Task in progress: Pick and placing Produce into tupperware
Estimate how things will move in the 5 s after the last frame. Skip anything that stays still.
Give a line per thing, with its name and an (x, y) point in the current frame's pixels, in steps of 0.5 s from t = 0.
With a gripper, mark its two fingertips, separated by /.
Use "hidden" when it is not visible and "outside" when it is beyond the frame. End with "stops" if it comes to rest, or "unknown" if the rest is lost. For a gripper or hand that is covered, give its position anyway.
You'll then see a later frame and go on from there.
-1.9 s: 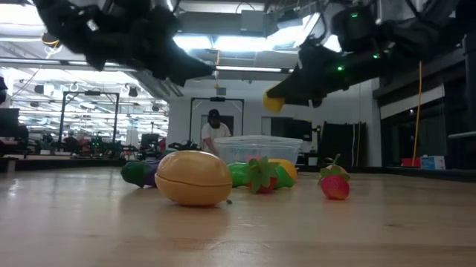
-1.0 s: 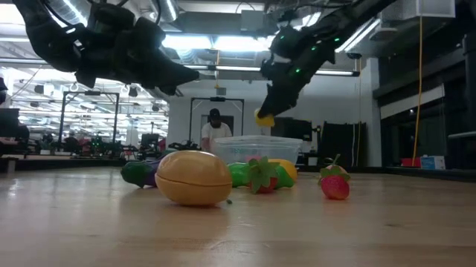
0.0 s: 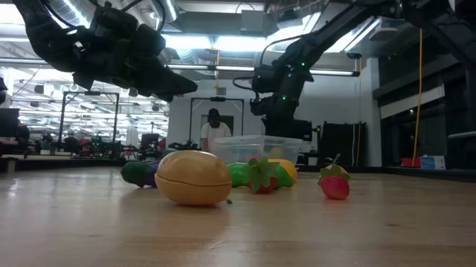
yellow toy corn piece: (276, 153) (274, 155) (266, 157) stops
robot's left gripper: (197, 88)/(195, 87) (196, 88)/(196, 88) (196, 88)/(196, 88) (197, 88)/(195, 87) (199, 89)/(197, 86) (203, 93)/(202, 90) (187, 57)/(186, 48) (186, 88)/(187, 81) (159, 97)/(164, 90) (148, 129)/(154, 126) (145, 154)/(153, 154)
robot's right gripper: (266, 155)/(270, 157) (262, 153)/(269, 156) (252, 124)/(256, 128) (253, 107)/(253, 107) (265, 73)/(265, 73) (294, 74)/(294, 74) (328, 48)/(328, 49) (341, 42)/(341, 42) (347, 40)/(346, 40) (348, 42)/(347, 43) (348, 43)/(348, 44)

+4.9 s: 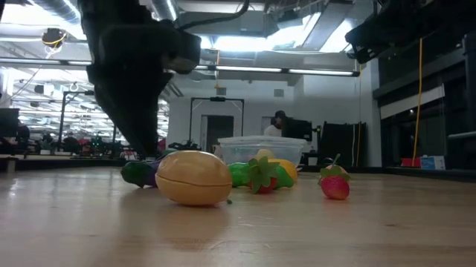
purple toy eggplant: (151, 173) (152, 172) (157, 172) (160, 172) (162, 172) (167, 157) (183, 93) (198, 60) (219, 52) (231, 34) (234, 34)
robot's left gripper: (145, 153)/(152, 154) (147, 167)/(155, 170) (155, 170)/(166, 173) (148, 192)/(157, 199) (151, 193)/(156, 197) (158, 169)/(162, 173) (176, 99)/(180, 98) (197, 79)/(201, 75) (226, 72)/(229, 63) (240, 47)/(238, 36) (243, 59)/(243, 49)
robot's right gripper: (349, 43)/(347, 44) (349, 44)/(347, 45) (349, 44)/(348, 45) (350, 45)/(348, 47) (350, 46)/(348, 47) (351, 47)/(349, 49) (352, 52)/(350, 54) stops

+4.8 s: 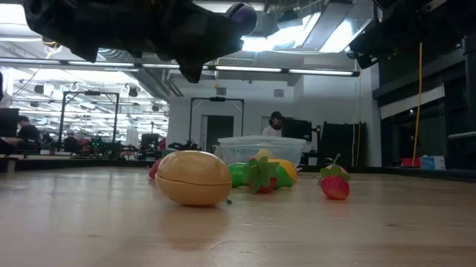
purple toy eggplant: (234, 24) (234, 47) (234, 60) (237, 41) (240, 56) (252, 81) (260, 110) (255, 124) (248, 135) (244, 138) (243, 138)
robot's left gripper: (243, 43)/(240, 32) (242, 69)/(244, 62) (238, 80)/(241, 74) (245, 55)/(247, 48) (248, 62)/(250, 56) (254, 95)/(258, 92) (266, 122)/(270, 121) (259, 135)/(262, 135) (242, 142)/(245, 142) stops

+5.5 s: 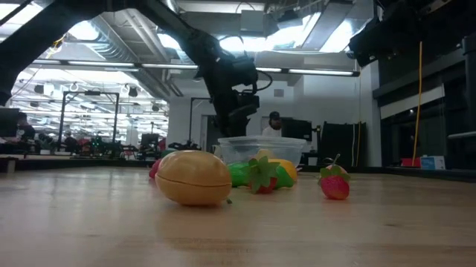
yellow toy corn piece: (264, 157) (264, 157) (266, 157) (268, 157) (271, 157) (271, 157) (269, 157) (271, 157) (263, 157) (255, 157) (254, 157)
purple toy eggplant: (242, 148) (242, 151) (242, 154) (242, 157) stops
robot's left gripper: (241, 150)/(245, 150) (243, 151)/(246, 151) (242, 148)/(247, 148) (261, 108)/(266, 106) (280, 89)/(284, 86) (269, 69)/(272, 63) (248, 61)/(247, 54) (243, 71)/(243, 62) (246, 62)/(244, 54) (250, 75)/(248, 74) (240, 96)/(228, 98)
robot's right gripper: (353, 51)/(351, 52) (353, 51)/(351, 52) (353, 51)/(351, 53) (356, 57)/(353, 58) (360, 62)/(357, 64) (358, 49)/(355, 50) (350, 52)/(347, 53) stops

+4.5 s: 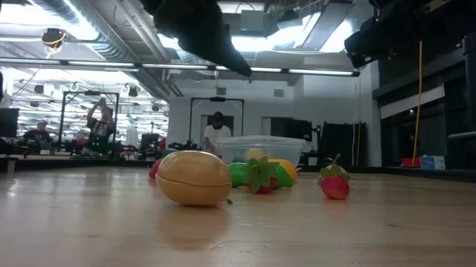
green toy pea pod: (257, 175) (257, 175) (257, 175) (256, 175) (256, 175) (256, 175) (253, 165) (250, 138) (243, 68) (231, 53) (220, 35)
robot's left gripper: (250, 75)/(248, 74) (240, 96)/(228, 98) (248, 129)/(238, 133) (252, 149)/(243, 154) (248, 178)/(240, 185) (248, 188)/(243, 193) (249, 184)/(244, 188) (248, 144)/(244, 145) (241, 71)/(239, 68) (227, 72)/(226, 68) (226, 46)/(221, 38)
robot's right gripper: (349, 51)/(347, 53) (350, 52)/(347, 54) (350, 52)/(347, 53) (350, 53)/(348, 54) (350, 53)/(348, 55) (351, 54)/(348, 56) stops

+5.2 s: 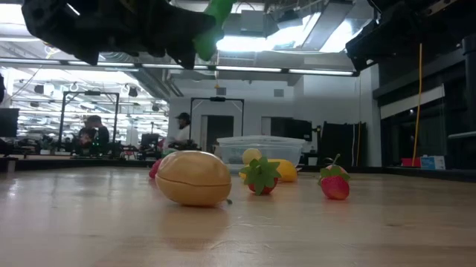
green toy pea pod: (214, 23) (216, 29) (223, 49) (233, 60) (261, 94) (262, 99) (268, 114) (268, 122) (268, 129) (266, 138) (263, 147)
robot's left gripper: (223, 33)/(216, 24) (225, 37)/(219, 29) (228, 56)/(228, 51) (237, 71)/(240, 68) (263, 99)/(266, 97) (260, 104)/(263, 102) (272, 122)/(276, 120) (266, 134)/(270, 132) (267, 134)/(271, 131) (267, 144)/(271, 142) (268, 152)/(272, 150)

